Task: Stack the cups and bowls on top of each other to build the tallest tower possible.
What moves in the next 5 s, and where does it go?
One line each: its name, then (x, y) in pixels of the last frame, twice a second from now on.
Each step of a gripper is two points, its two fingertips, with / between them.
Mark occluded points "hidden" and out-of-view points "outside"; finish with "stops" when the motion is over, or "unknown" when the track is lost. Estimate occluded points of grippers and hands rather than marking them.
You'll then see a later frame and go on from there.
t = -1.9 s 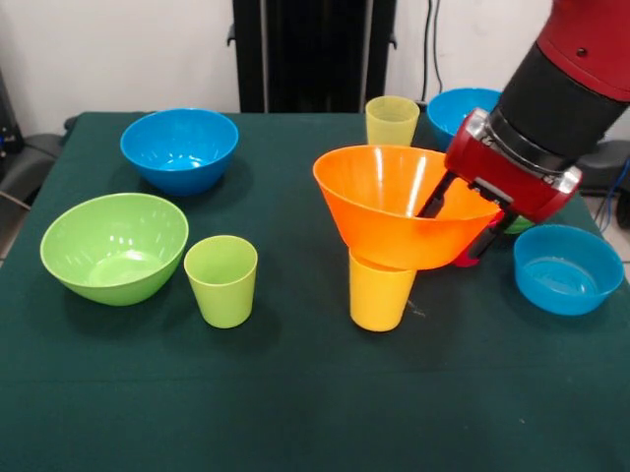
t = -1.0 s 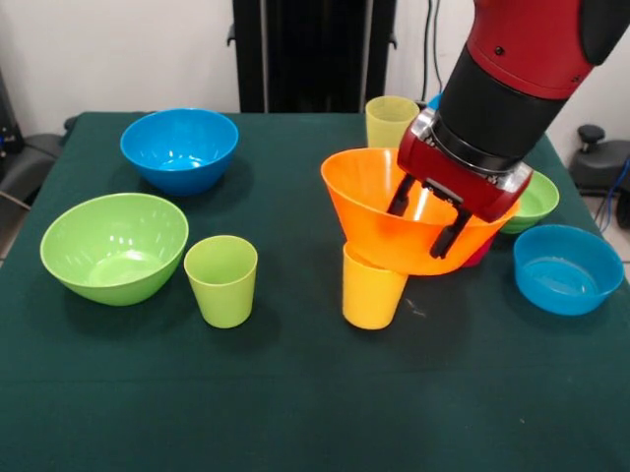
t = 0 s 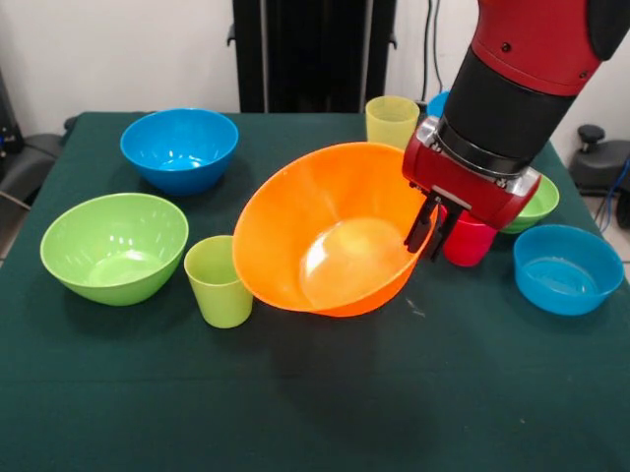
large orange bowl: (337, 230) (339, 229) (362, 213) (376, 190) (364, 168) (354, 158) (350, 154) (354, 158) (359, 159) (363, 160) (377, 163)
gripper: (420, 256)/(420, 256) (425, 255)/(425, 255) (450, 243)/(450, 243) (459, 219)/(459, 219) (442, 196)/(442, 196) (418, 185)/(418, 185) (418, 185)/(418, 185) (424, 192)/(424, 192) (428, 194)/(428, 194) (430, 194)/(430, 194) (441, 195)/(441, 195)

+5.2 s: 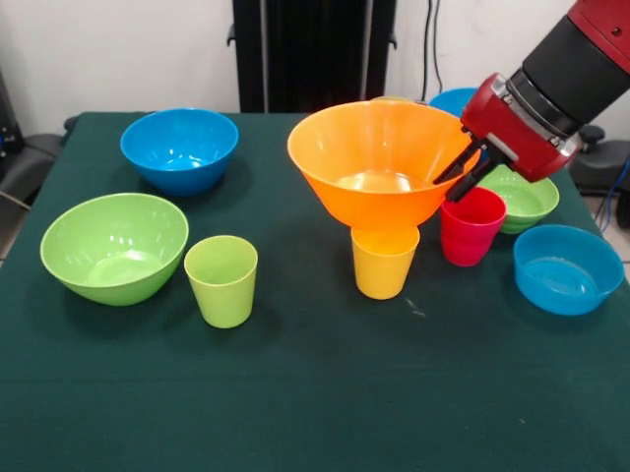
large orange bowl: (384, 165) (381, 167) (377, 167) (377, 167) (376, 166) (378, 166) (385, 168) (401, 172) (419, 175) (425, 174) (419, 175)
gripper: (446, 197)/(446, 197) (442, 207)/(442, 207) (442, 208)/(442, 208) (443, 210)/(443, 210) (446, 214)/(446, 214) (448, 215)/(448, 215) (449, 212)/(449, 212) (463, 209)/(463, 209) (483, 205)/(483, 205) (489, 203)/(489, 203) (481, 209)/(481, 209)

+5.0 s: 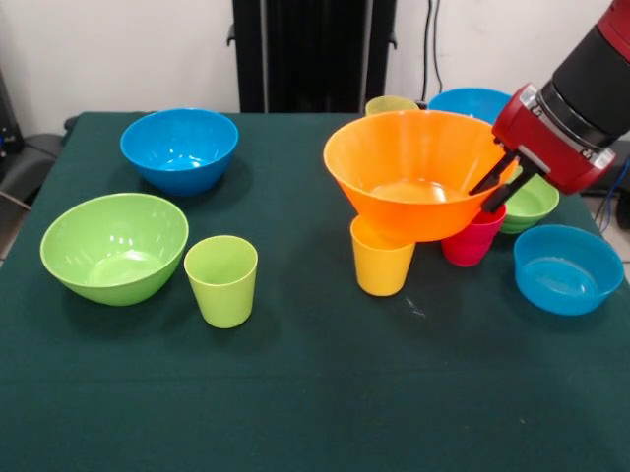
large orange bowl: (419, 175) (413, 176) (411, 177) (407, 177) (399, 181) (396, 182) (392, 182) (384, 181) (373, 178) (366, 176) (365, 176)
gripper: (483, 207)/(483, 207) (476, 214)/(476, 214) (473, 214)/(473, 214) (467, 213)/(467, 213) (460, 215)/(460, 215) (455, 214)/(455, 214) (451, 214)/(451, 214) (444, 214)/(444, 214) (436, 215)/(436, 215) (428, 217)/(428, 217) (427, 217)/(427, 217)

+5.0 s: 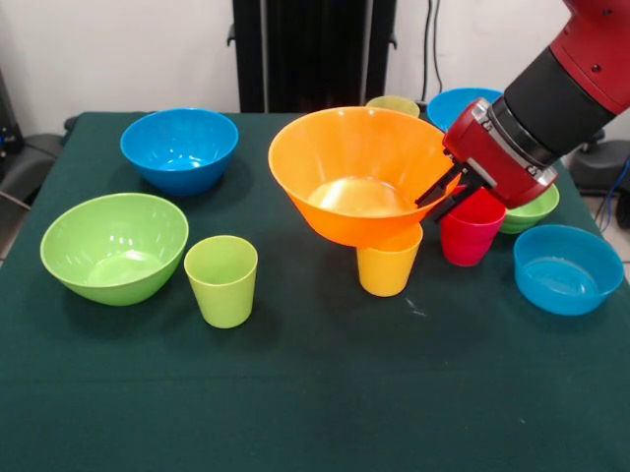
large orange bowl: (365, 176) (369, 178) (391, 173) (405, 171) (408, 172) (405, 175) (397, 176) (385, 172) stops
gripper: (427, 217)/(427, 217) (428, 215)/(428, 215) (451, 205)/(451, 205) (471, 198)/(471, 198) (471, 203)/(471, 203) (469, 204)/(469, 204) (460, 211)/(460, 211) (448, 210)/(448, 210) (444, 208)/(444, 208) stops

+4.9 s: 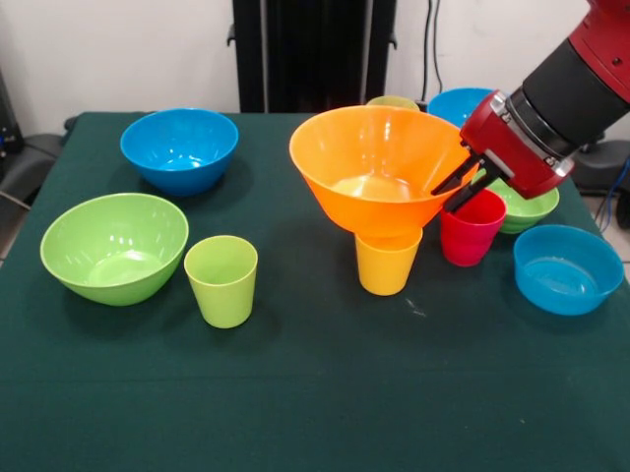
large orange bowl: (384, 171) (384, 168) (379, 162) (389, 162) (396, 166) (398, 170) (395, 171) (394, 171) (396, 173) (374, 162) (380, 179)
gripper: (444, 207)/(444, 207) (442, 204)/(442, 204) (436, 201)/(436, 201) (449, 198)/(449, 198) (464, 199)/(464, 199) (460, 203)/(460, 203) (466, 219)/(436, 193) (466, 219)/(436, 193) (474, 213)/(443, 186) (491, 143)/(460, 114) (507, 80)/(471, 50)

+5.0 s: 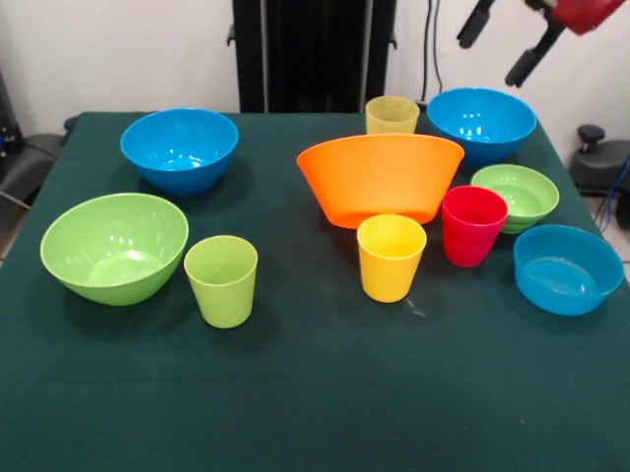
gripper: (506, 81)/(471, 52) (526, 56)/(487, 28) (518, 64)/(480, 36) (514, 94)/(475, 67) (501, 112)/(462, 86) (486, 120)/(449, 95) (472, 124)/(436, 99) (448, 141)/(413, 117) (427, 155)/(392, 133) (416, 161)/(382, 139) (414, 164)/(380, 143)

